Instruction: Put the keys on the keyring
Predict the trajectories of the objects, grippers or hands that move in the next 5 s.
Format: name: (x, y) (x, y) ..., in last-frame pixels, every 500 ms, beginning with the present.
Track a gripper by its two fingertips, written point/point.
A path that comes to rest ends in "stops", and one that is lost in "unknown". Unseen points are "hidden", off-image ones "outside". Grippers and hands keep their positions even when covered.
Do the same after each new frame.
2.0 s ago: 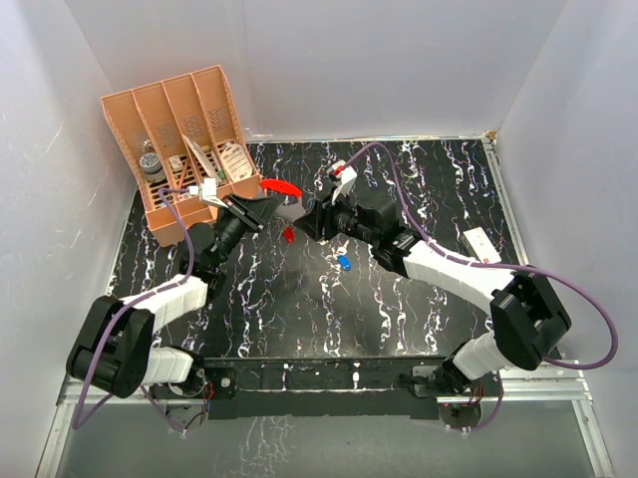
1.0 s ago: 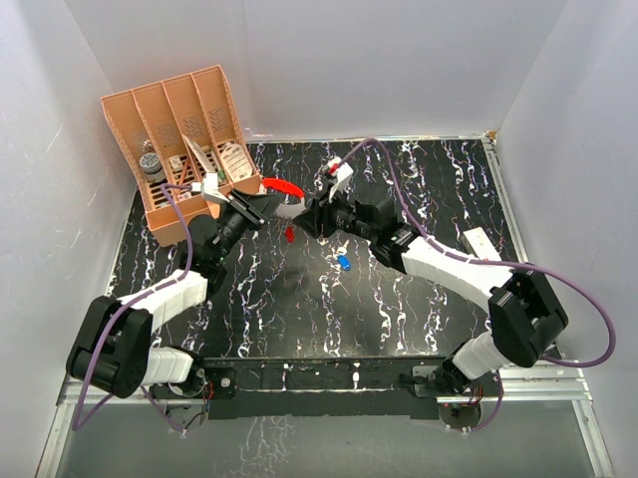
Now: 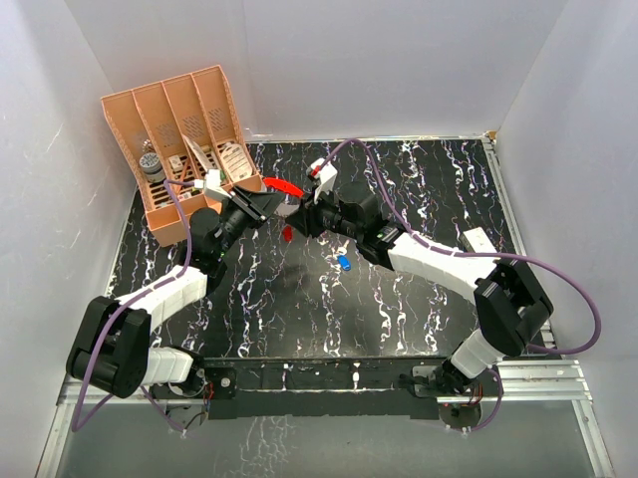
robot's right gripper: (286, 218)/(290, 215) (287, 217)/(290, 215) (288, 217)/(289, 216) (290, 217)/(291, 216) (290, 216)/(300, 209) (295, 222)/(305, 215) (303, 230)/(314, 223) (304, 226)/(322, 217) (302, 224)/(317, 216) (307, 225)/(324, 217) (322, 206)/(335, 205)

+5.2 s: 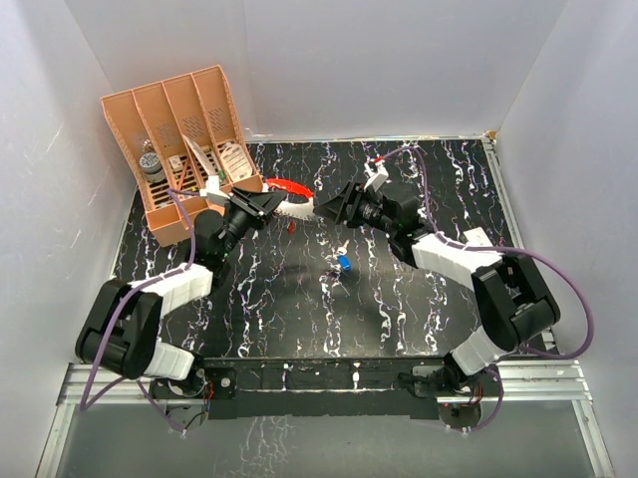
metal keyring holder with red handle: (289, 199) (296, 201) (297, 199) (298, 197) (299, 196) (297, 191) (296, 190) (298, 192) stops
robot's left gripper: (285, 194)/(286, 191) (292, 195)/(292, 192) (293, 195)/(293, 192) (295, 198)/(295, 195) (297, 199)/(296, 196) (297, 195)/(296, 192) (297, 197)/(297, 193) stops
robot's right gripper: (315, 208)/(326, 210) (309, 206)/(317, 208) (310, 203)/(312, 203) (312, 198)/(313, 198) (314, 196)/(314, 197) (313, 190)/(313, 191) (311, 186)/(311, 188) (321, 174)/(320, 177) (333, 177)/(334, 180) (339, 181)/(343, 183) (337, 189)/(343, 191)

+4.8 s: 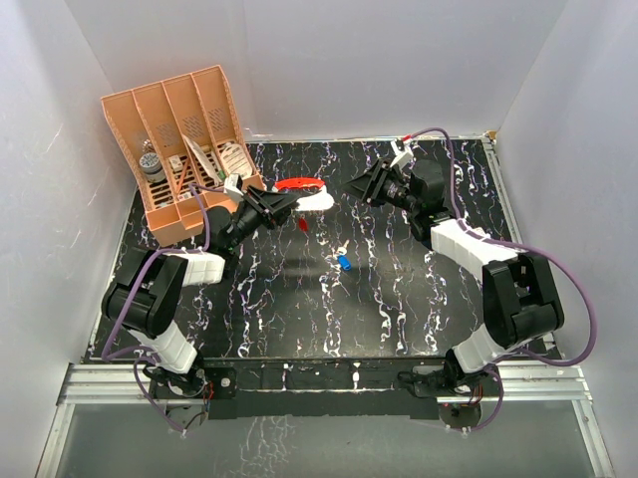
key with red tag: (302, 223) (304, 224) (307, 223) (305, 220) (302, 218) (306, 218) stops
robot's right gripper: (339, 186)/(344, 187) (331, 194)/(336, 197) (322, 193)/(325, 196) (318, 195)/(319, 195) (317, 191)/(317, 192) (321, 191)/(322, 192) stops

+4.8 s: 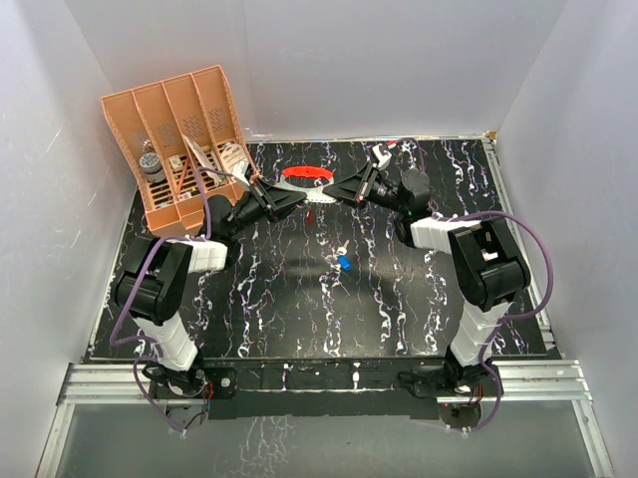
metal keyring holder with red handle: (307, 185) (307, 186) (307, 187) (297, 180) (290, 175) (285, 172) (282, 171) (284, 171) (286, 172) stops
key with red tag: (309, 215) (308, 214) (309, 215) (303, 205) (297, 200) (292, 197) (290, 196) (293, 196) (294, 197) stops
robot's left gripper: (307, 196)/(307, 194) (307, 196)/(307, 195) (306, 197)/(306, 195) (301, 190)/(300, 188) (286, 182)/(285, 179) (283, 180)/(282, 177) (285, 179)/(284, 177) (286, 179)/(286, 177) stops
robot's right gripper: (324, 188)/(325, 189) (325, 189)/(325, 190) (329, 183)/(332, 186) (324, 182)/(330, 180) (316, 215)/(325, 213) (303, 212)/(312, 207) (293, 189)/(300, 186) stops

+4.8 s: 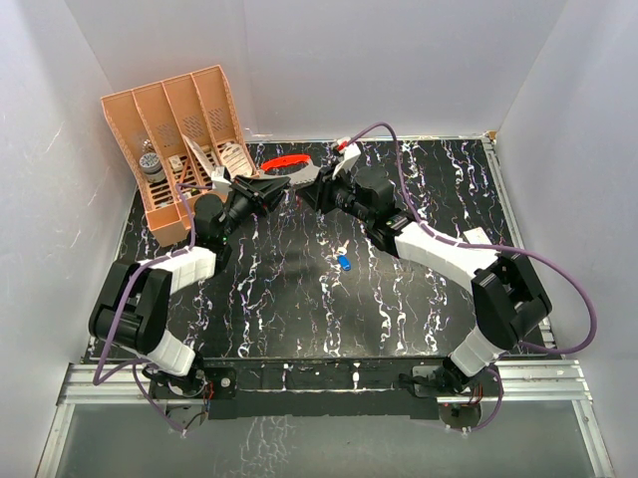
metal keyring holder with red handle: (289, 172) (290, 172) (292, 175) (295, 172) (295, 180) (298, 185) (298, 185) (298, 184) stops
key with red tag: (298, 198) (296, 201) (299, 204) (302, 202) (306, 204) stops
robot's left gripper: (291, 181)/(290, 178) (291, 181)/(291, 178) (294, 184)/(293, 182) (297, 184)/(296, 182) (297, 189)/(297, 187) (300, 195)/(300, 192) (300, 194)/(300, 192) (300, 192)/(300, 189) stops
robot's right gripper: (297, 189)/(302, 187) (298, 186)/(300, 184) (302, 189)/(303, 188) (305, 188)/(307, 187) (305, 183)/(306, 182) (304, 172)/(306, 172) (308, 191)/(314, 188) (305, 203)/(310, 199) stops

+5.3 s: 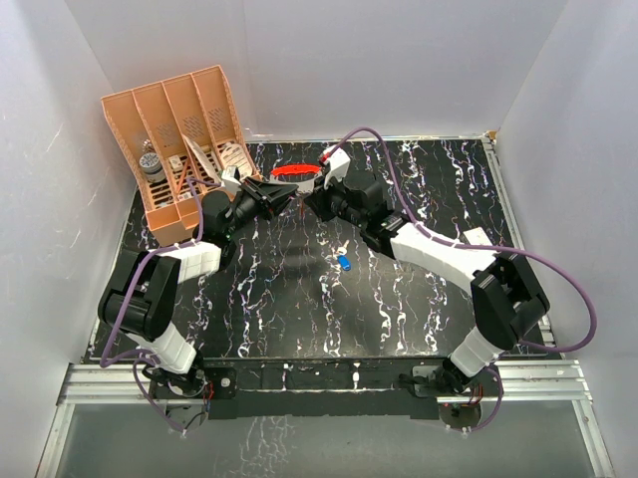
robot's right gripper: (305, 198)/(307, 197) (308, 193)/(310, 192) (309, 194)/(311, 193) (311, 185)/(313, 184) (310, 176)/(313, 174) (307, 192)/(313, 189) (306, 203)/(310, 200) stops

